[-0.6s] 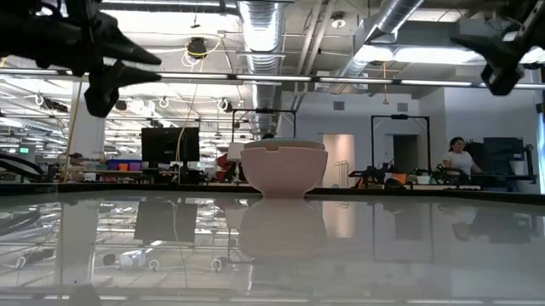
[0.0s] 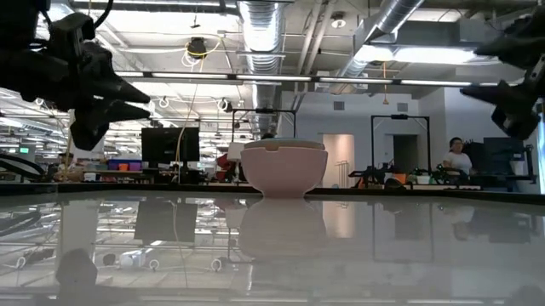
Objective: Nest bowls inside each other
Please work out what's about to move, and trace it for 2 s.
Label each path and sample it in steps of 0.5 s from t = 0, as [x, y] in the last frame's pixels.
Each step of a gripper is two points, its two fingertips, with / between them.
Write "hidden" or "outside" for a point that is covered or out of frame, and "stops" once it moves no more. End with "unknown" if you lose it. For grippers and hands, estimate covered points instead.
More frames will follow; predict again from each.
robot's left gripper: [148, 111]/[147, 99] [133, 146]/[131, 140] [134, 164]/[133, 163] [125, 189]/[122, 191] [124, 190]/[123, 190]
robot's right gripper: [479, 61]/[464, 105] [464, 122]/[448, 144] [444, 162]/[432, 167] [445, 190]/[433, 189] [445, 190]/[432, 189]

